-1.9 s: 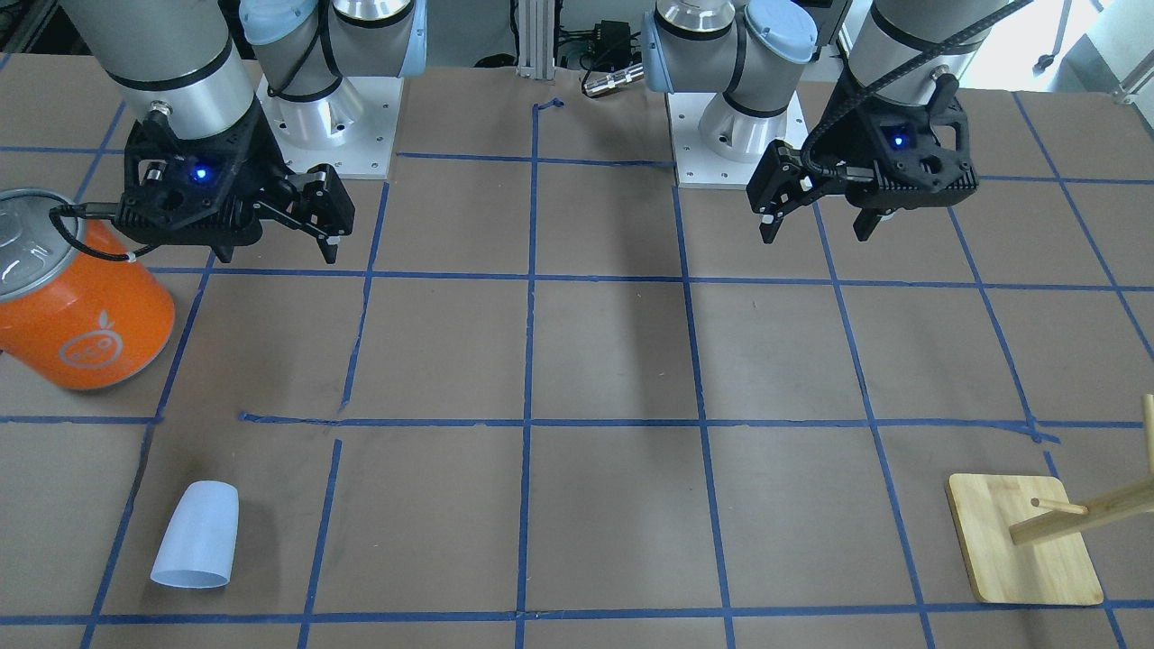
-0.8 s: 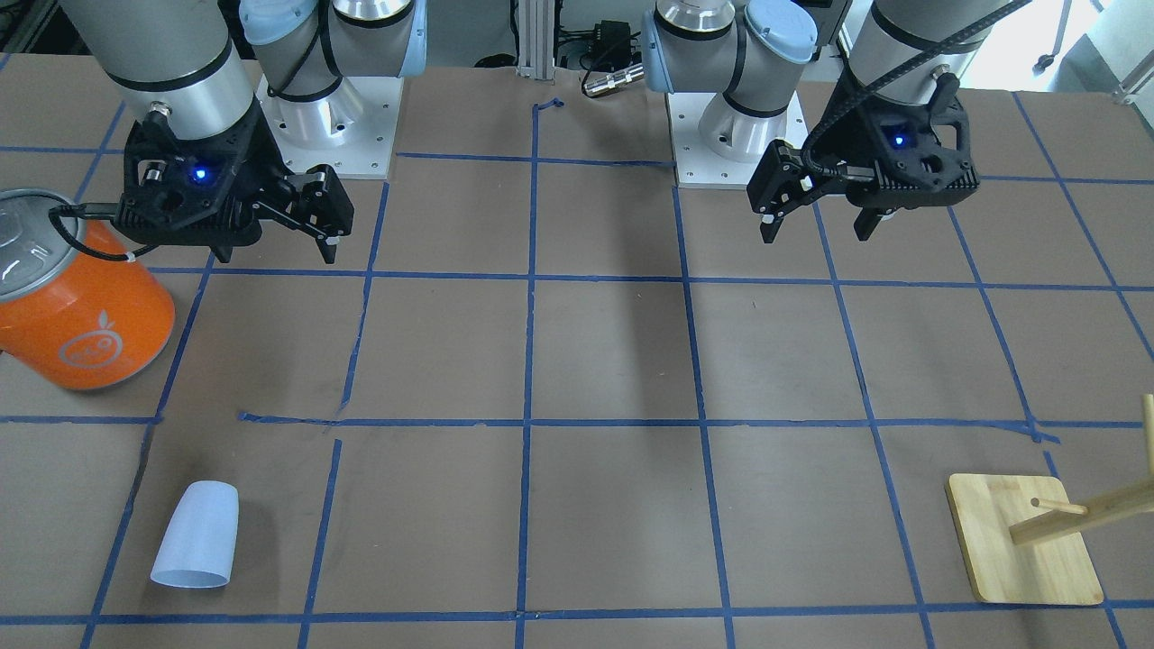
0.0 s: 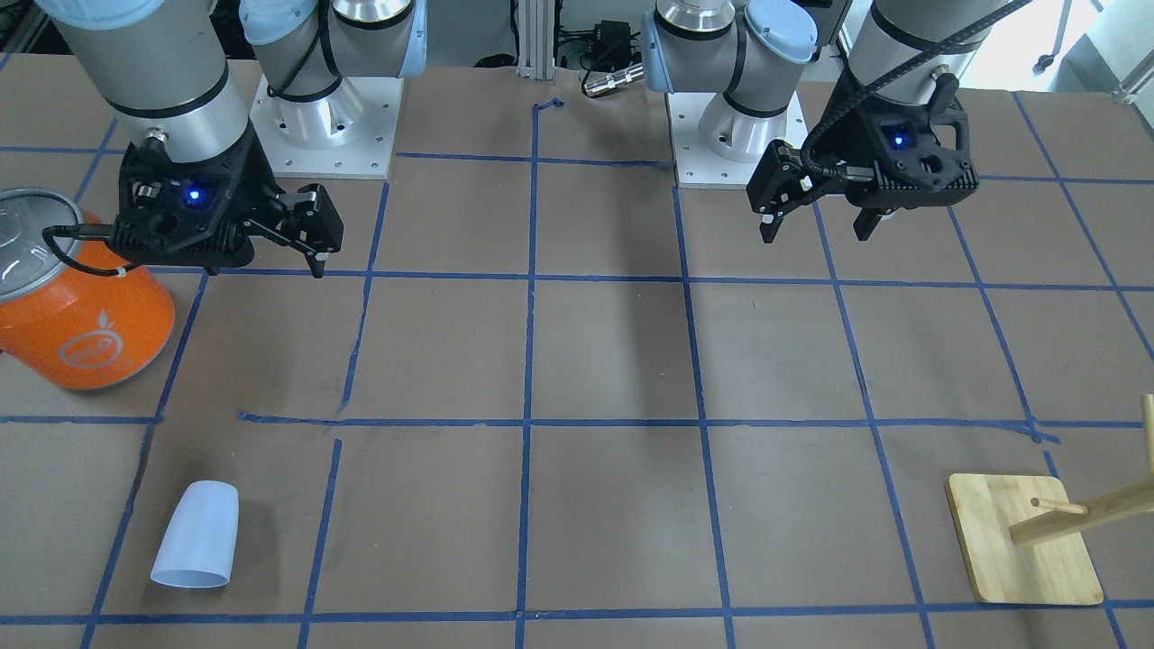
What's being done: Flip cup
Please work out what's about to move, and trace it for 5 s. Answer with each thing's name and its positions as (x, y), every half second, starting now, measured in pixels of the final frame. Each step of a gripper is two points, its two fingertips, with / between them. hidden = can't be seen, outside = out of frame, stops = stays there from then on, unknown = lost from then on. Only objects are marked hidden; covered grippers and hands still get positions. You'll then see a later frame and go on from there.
light blue cup: (197, 535) (197, 535) (197, 535) (197, 535) (201, 537) (242, 549) (282, 562) (331, 569) (511, 498) (579, 469) (625, 450)
robot's right gripper: (319, 271)/(224, 268) (271, 309)/(169, 305) (217, 437)/(119, 435) (239, 527)/(153, 528) (236, 532)/(155, 531) (242, 545)/(166, 543) (237, 567)/(170, 567) (370, 563)/(298, 580) (535, 489)/(490, 532) (603, 455)/(592, 503) (637, 428)/(643, 473)

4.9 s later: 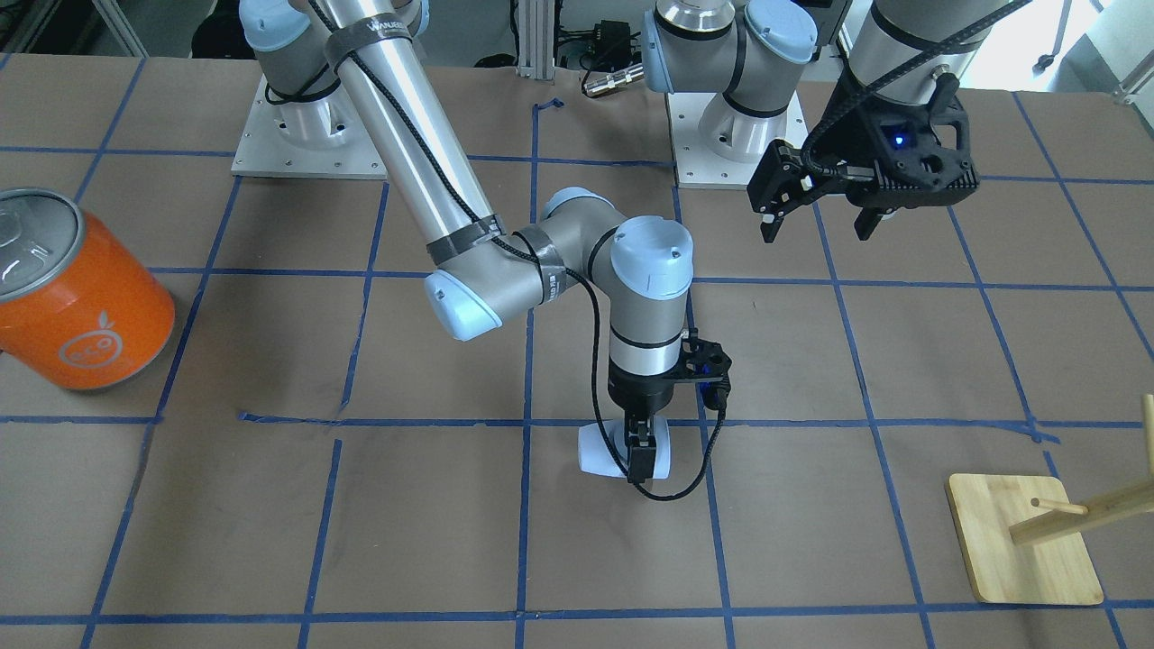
light blue cup: (624, 451) (627, 449) (630, 448) (633, 447) (633, 444) (633, 443) (633, 443) (633, 443) (626, 444) (603, 448) (643, 471)
robot's left gripper: (855, 234)/(769, 237) (855, 234)/(769, 237) (855, 232)/(769, 235) (855, 231)/(769, 234) (857, 233)/(771, 236) (826, 295)/(752, 291) (747, 410)/(690, 404) (688, 458)/(642, 452) (653, 452)/(611, 446) (604, 449)/(600, 448) (634, 466)/(631, 466)
robot's right gripper: (631, 435)/(634, 480) (641, 425)/(650, 469) (637, 422)/(647, 466) (635, 415)/(646, 468) (587, 410)/(581, 470) (443, 422)/(371, 470) (299, 381)/(203, 393) (298, 309)/(204, 305) (312, 301)/(219, 297) stops

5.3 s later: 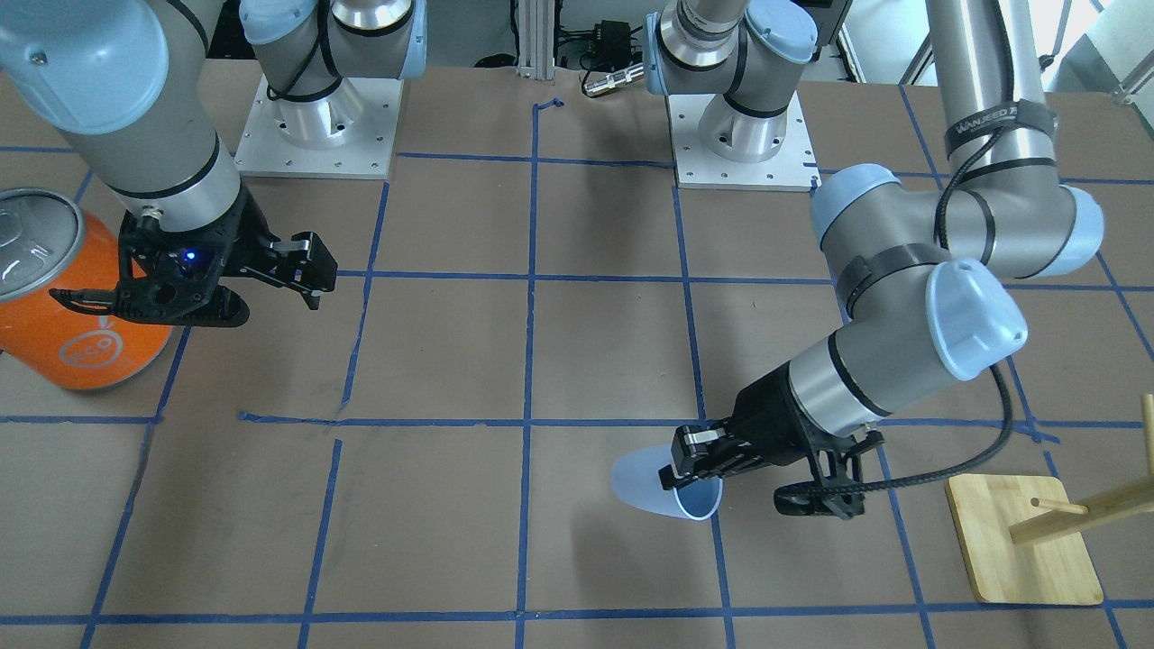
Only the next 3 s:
light blue cup: (665, 483) (741, 502) (817, 521) (845, 526) (833, 521) stops
robot's left gripper: (708, 501)/(705, 501) (834, 529)/(830, 529) (824, 524)/(820, 524) (837, 518)/(808, 515) (888, 463)/(800, 454) (902, 308)/(806, 298) (860, 215)/(774, 210)

